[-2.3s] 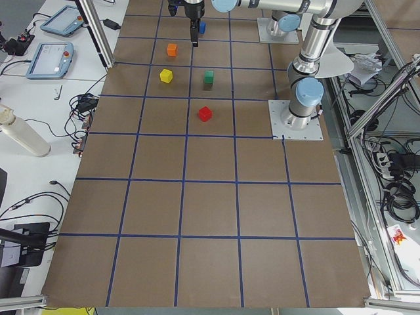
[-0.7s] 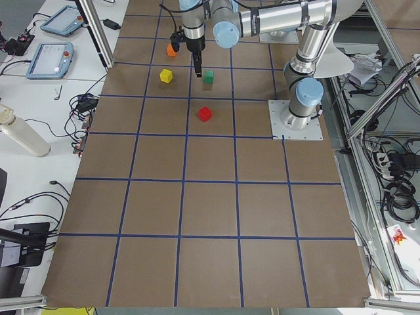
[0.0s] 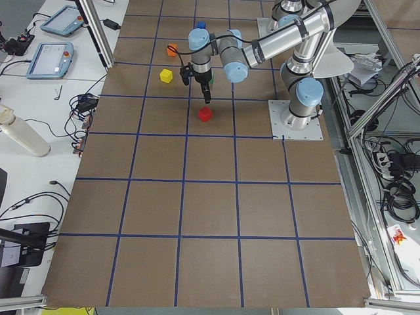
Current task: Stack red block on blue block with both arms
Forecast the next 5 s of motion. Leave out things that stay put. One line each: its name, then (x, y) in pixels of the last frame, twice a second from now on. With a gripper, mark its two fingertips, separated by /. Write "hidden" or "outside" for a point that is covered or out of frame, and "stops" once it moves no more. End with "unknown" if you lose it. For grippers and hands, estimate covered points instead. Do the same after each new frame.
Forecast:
red block: (205, 114) (205, 114) (205, 114) (205, 114) (203, 114) (198, 105) (191, 80) (190, 64) (196, 61) (203, 58) (205, 57)
robot's left gripper: (209, 105)/(205, 92) (212, 112)/(208, 100) (212, 116)/(208, 104) (210, 119)/(205, 107) (207, 118)/(204, 110) (197, 109)/(196, 101) (188, 81)/(189, 74) (193, 57)/(194, 50) (201, 54)/(202, 48) (204, 58)/(205, 52) (206, 60)/(207, 52)

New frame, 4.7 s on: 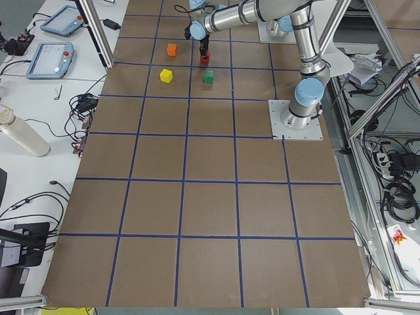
red block: (205, 56) (205, 57) (205, 57) (205, 57) (205, 57) (205, 57) (205, 57) (205, 57) (205, 55) (203, 49) (200, 44)
robot's left gripper: (205, 59)/(206, 54) (205, 59)/(207, 49) (197, 58)/(198, 47) (190, 60)/(192, 47) (195, 55)/(197, 43) (203, 52)/(205, 39) stops
robot's right gripper: outside outside outside outside (204, 17)/(205, 7) (206, 32)/(207, 22) (206, 46)/(208, 38) (207, 56)/(209, 47) (207, 59)/(209, 49) (206, 59)/(207, 52) (202, 51)/(203, 45)

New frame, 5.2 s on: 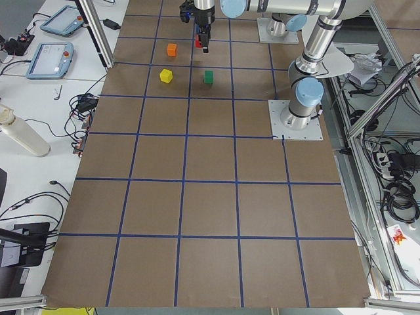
robot's right gripper: (201, 42)/(201, 36) (199, 20)/(200, 15) (201, 16)/(202, 11) (202, 17)/(203, 12) (201, 19)/(203, 14) (201, 20)/(203, 15) (201, 21)/(202, 16) (201, 22)/(203, 18) (198, 20)/(200, 13) (197, 1)/outside outside

